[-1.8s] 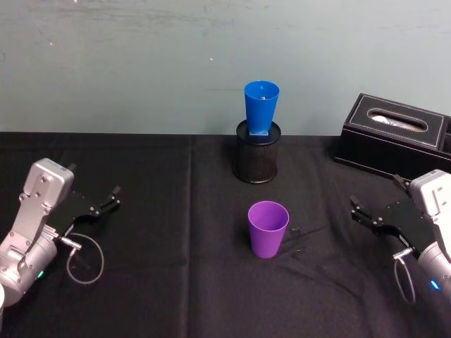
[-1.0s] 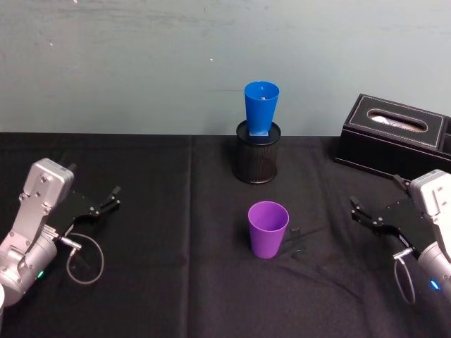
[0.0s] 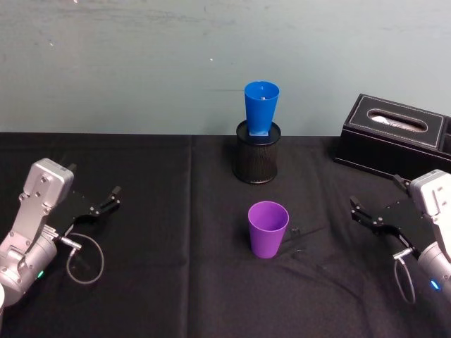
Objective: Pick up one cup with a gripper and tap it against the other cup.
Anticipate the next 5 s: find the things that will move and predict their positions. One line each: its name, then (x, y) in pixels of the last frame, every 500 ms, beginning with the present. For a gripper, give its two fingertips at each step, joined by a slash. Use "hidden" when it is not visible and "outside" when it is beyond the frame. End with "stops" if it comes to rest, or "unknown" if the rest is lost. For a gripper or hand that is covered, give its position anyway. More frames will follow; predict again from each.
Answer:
robot's right gripper: (353, 201)/(394, 180) (353, 201)/(394, 180) (353, 201)/(394, 180) (354, 201)/(393, 180) (322, 245)/(350, 214) (292, 258)/(316, 225) (275, 252)/(298, 221) (256, 243)/(278, 212) (246, 235)/(269, 206) (245, 235)/(269, 205) (247, 231)/(266, 208)

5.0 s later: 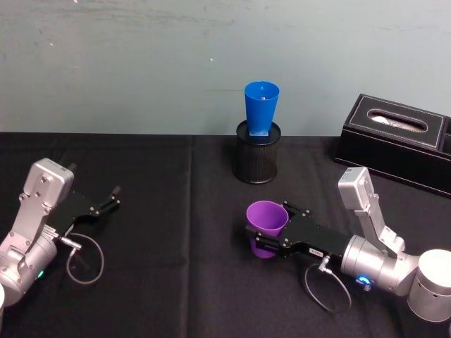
purple plastic cup: (266, 228) (269, 218) (272, 207) (274, 195) (275, 181) (276, 167) (276, 167) (276, 167) (276, 167) (276, 167) (278, 163)
robot's right gripper: (247, 231)/(266, 208) (248, 231)/(265, 208) (249, 219)/(266, 196) (258, 185)/(277, 163) (258, 165)/(277, 145) stops

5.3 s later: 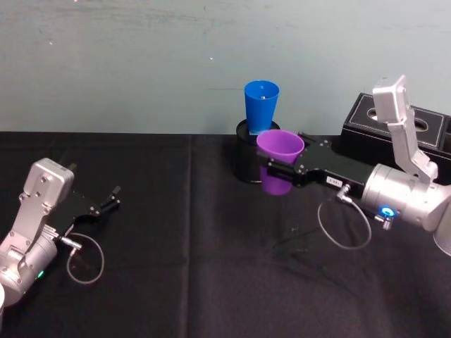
purple plastic cup: (279, 161) (273, 133) (272, 117) (270, 107) (267, 103) (266, 101) (265, 100) (266, 98) (267, 96) stops
robot's right gripper: (258, 157)/(278, 138) (252, 126)/(273, 109) (253, 109)/(275, 94) (250, 101)/(272, 88) (245, 98)/(267, 84) (246, 95)/(268, 82) (246, 95)/(269, 81) (247, 92)/(270, 79) (247, 90)/(271, 78) stops

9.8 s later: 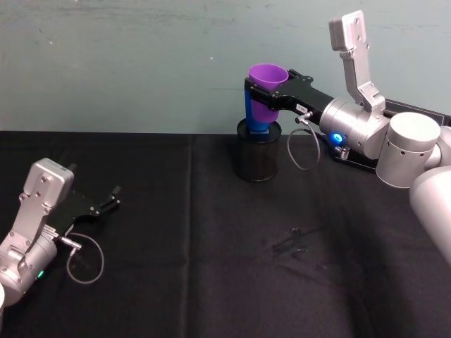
purple plastic cup: (267, 92) (268, 97) (269, 103) (271, 108) (276, 130) (281, 151) (280, 170) (283, 194) (279, 213) (280, 219) (279, 225)
robot's right gripper: (247, 85)/(271, 74) (247, 85)/(271, 74) (247, 86)/(271, 74) (249, 102)/(273, 89) (259, 127)/(281, 111) (266, 154)/(286, 135) (260, 170)/(279, 148) (263, 196)/(280, 173) (261, 215)/(277, 192) (262, 221)/(278, 199) (260, 226)/(276, 205)

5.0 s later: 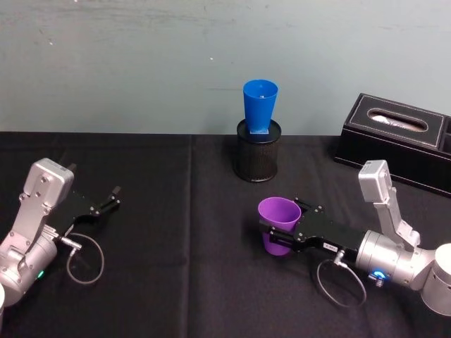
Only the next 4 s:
robot's right gripper: (260, 226)/(276, 205) (261, 227)/(277, 207) (259, 231)/(280, 204) (258, 223)/(280, 194) (277, 178)/(307, 155) (321, 165)/(361, 155) (323, 173)/(363, 163) stops

